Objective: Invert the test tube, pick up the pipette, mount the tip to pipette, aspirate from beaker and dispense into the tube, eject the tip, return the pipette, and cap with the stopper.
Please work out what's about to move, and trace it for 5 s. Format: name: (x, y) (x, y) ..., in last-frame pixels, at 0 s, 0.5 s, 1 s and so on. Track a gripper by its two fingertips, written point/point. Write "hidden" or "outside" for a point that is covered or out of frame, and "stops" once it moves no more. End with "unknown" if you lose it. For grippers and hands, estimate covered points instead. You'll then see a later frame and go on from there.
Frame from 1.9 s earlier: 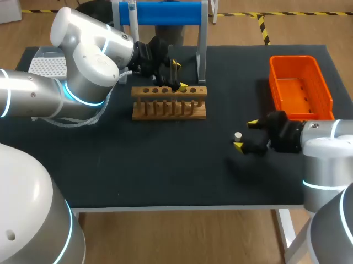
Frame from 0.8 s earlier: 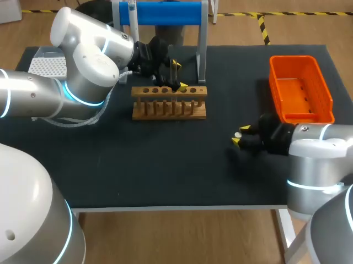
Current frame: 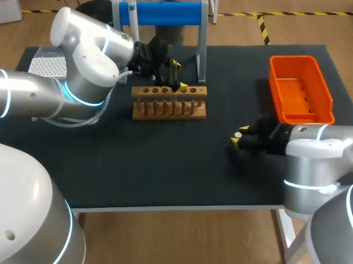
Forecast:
small white stopper: (238, 137) (238, 137) (238, 137) (237, 128) (236, 119) (232, 102) (227, 84) (217, 75) (208, 68) (199, 65) (197, 67)
robot's right gripper: (231, 140)/(238, 132) (231, 139)/(237, 132) (233, 137)/(236, 133) (231, 134)/(234, 130) (231, 121)/(233, 117) (228, 104)/(229, 100) (222, 85)/(223, 80) (212, 78)/(212, 74) (205, 70)/(204, 65) (196, 68)/(195, 64) (193, 70)/(192, 66)

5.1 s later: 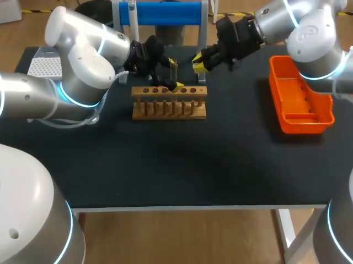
small white stopper: (196, 67) (191, 62) (185, 58) (182, 57) (179, 56) (176, 56) (175, 56) stops
robot's right gripper: (193, 70)/(192, 66) (188, 64)/(187, 60) (181, 59)/(181, 56) (180, 58)/(180, 54) (176, 58)/(176, 54) (172, 56)/(172, 52) (171, 57)/(171, 53) (171, 58)/(171, 54) (170, 55)/(170, 51) (169, 56)/(169, 53) (170, 59)/(169, 55)

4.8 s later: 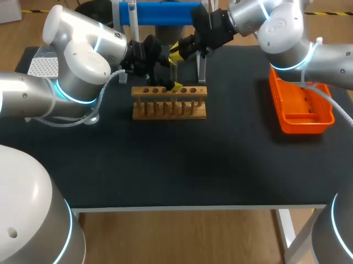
robot's right gripper: (169, 58)/(169, 55) (170, 60)/(169, 56) (171, 62)/(171, 59) (174, 64)/(174, 49) (181, 59)/(179, 42) (179, 52)/(178, 48) (174, 52)/(174, 52) (170, 54)/(170, 54) (169, 56)/(169, 56) (168, 58)/(168, 58) (172, 47)/(172, 47)

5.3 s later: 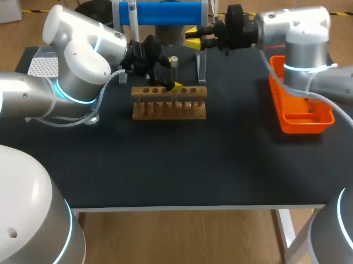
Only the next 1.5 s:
robot's left gripper: (177, 68)/(182, 85) (177, 68)/(182, 85) (177, 68)/(181, 85) (169, 69)/(175, 87)
robot's right gripper: (184, 43)/(183, 37) (211, 65)/(209, 44) (213, 74)/(212, 52) (213, 74)/(212, 52)

